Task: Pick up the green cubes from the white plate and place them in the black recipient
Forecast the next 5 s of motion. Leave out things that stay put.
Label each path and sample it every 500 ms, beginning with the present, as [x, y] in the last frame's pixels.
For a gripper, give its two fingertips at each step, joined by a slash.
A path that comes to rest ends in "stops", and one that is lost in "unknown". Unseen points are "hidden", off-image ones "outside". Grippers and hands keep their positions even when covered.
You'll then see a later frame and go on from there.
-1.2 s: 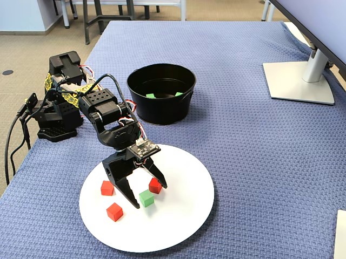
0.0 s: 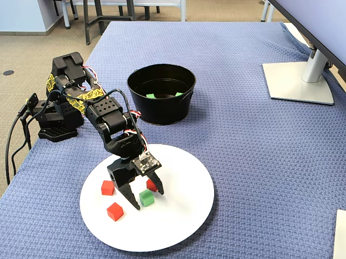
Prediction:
green cube: [146, 198] [148, 196] [150, 195] [153, 182] [170, 123] [173, 81] hidden hidden hidden hidden hidden
gripper: [141, 212]/[157, 203] [147, 207]/[162, 198] [148, 205]/[152, 203] [151, 191]/[153, 190] [168, 132]/[170, 130] [175, 86]/[176, 84] [163, 74]/[168, 67] [155, 78]/[160, 73] [132, 98]/[135, 96] [128, 118]/[131, 116] [123, 124]/[125, 123]

